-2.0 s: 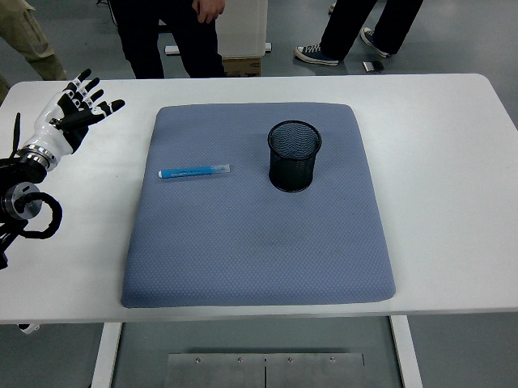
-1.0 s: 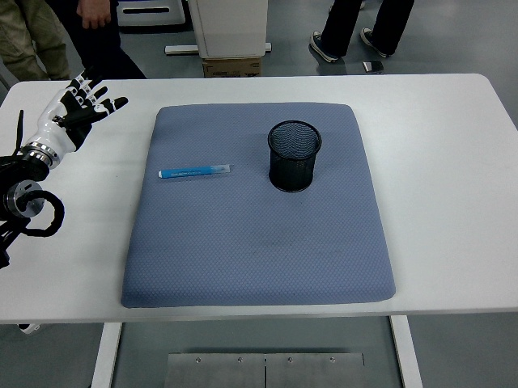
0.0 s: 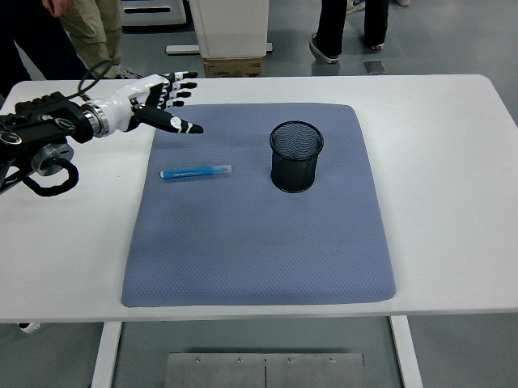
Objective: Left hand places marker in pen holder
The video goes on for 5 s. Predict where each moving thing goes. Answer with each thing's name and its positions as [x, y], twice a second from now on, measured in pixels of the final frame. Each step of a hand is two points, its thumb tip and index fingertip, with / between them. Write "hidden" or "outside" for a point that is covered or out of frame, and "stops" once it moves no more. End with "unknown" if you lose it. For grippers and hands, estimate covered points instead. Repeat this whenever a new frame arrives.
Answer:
black and white robot hand: [202, 130]/[190, 95] [202, 165]/[221, 108] [180, 192]/[214, 142] [188, 188]/[219, 138] [172, 188]/[211, 142] [174, 190]/[214, 146] [179, 197]/[221, 154] [189, 202]/[231, 161] [200, 201]/[230, 180] [197, 194]/[227, 173] [197, 192]/[220, 181]

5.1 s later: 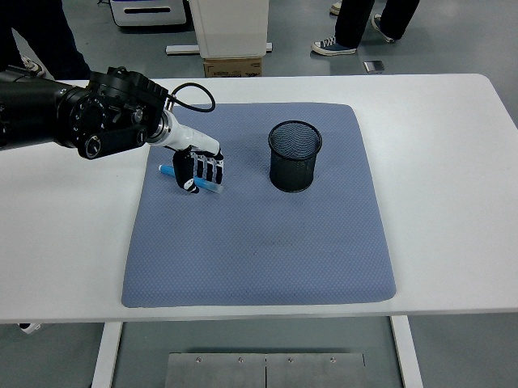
blue marker: [191, 179] [191, 179] [189, 181] [189, 181] [187, 180] [195, 164] [220, 143] [265, 127] [306, 125] [319, 134] [306, 146]
black and white robot hand: [197, 192]/[219, 183] [199, 188]/[218, 182] [198, 191]/[213, 188] [198, 191]/[212, 188] [198, 189]/[211, 187] [208, 174]/[221, 172] [232, 153]/[246, 150] [277, 136]/[292, 132] [318, 133]/[334, 126] [333, 136]/[347, 127] [332, 140]/[353, 106]

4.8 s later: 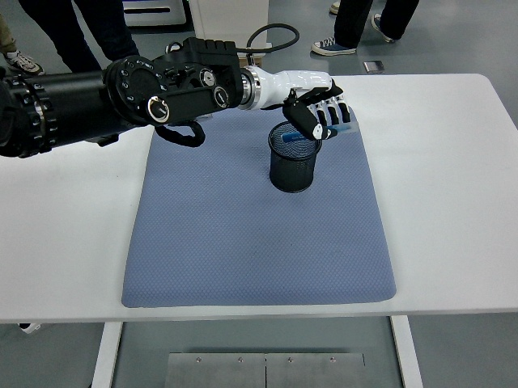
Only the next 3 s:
blue marker: [321, 133] [291, 160] stops
black and white robot hand: [335, 133]/[347, 122] [328, 141]/[354, 81] [311, 103]/[314, 45] [251, 71]/[233, 32] [195, 79]/[172, 57] [173, 89]/[152, 78] [163, 93]/[145, 86]

